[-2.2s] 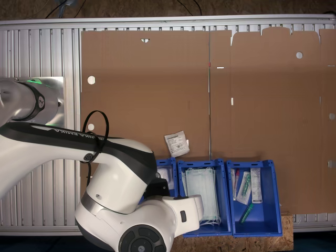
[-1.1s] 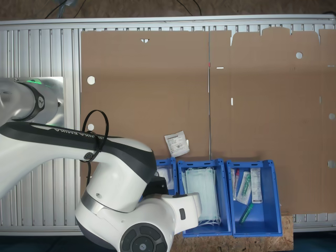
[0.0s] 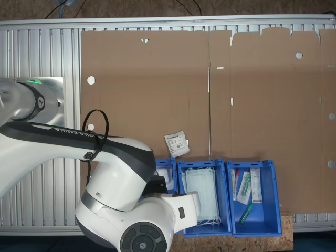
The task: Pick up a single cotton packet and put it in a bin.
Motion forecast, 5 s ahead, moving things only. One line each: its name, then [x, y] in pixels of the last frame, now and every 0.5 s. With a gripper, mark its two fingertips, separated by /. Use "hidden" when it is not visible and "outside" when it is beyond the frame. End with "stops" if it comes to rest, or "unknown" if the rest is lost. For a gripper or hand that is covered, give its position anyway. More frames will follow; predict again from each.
gripper: [175, 196]/[147, 200] [175, 196]/[147, 200] [175, 196]/[147, 200] [175, 196]/[147, 200] [176, 194]/[148, 199] [181, 185]/[153, 191] [191, 160]/[164, 169] [195, 130]/[168, 141] [180, 115]/[155, 124] [178, 118]/[154, 124] [184, 122]/[161, 128]

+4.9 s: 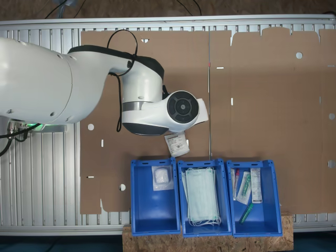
gripper: [182, 121]/[159, 127] [194, 126]/[171, 132] [193, 134]/[171, 139] [191, 147]/[168, 152] [187, 152]/[165, 156] [186, 148]/[165, 153] [187, 145]/[166, 150] stops

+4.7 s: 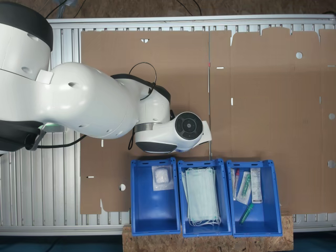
gripper: [188, 143]/[167, 149] [188, 143]/[167, 148] [188, 143]/[167, 148] [183, 145]/[172, 147] [179, 145]/[176, 146] [180, 145]/[177, 146] [186, 141]/[183, 142] [191, 137]/[188, 138] [184, 144]/[180, 145] [171, 163]/[166, 164] [158, 190]/[154, 191]

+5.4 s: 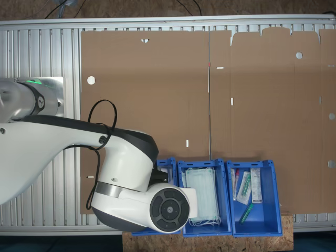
gripper: [155, 201]/[151, 201] [156, 202]/[152, 202] [157, 203]/[153, 203] [157, 203]/[153, 203] [158, 203]/[152, 203] [166, 201]/[144, 205] stops

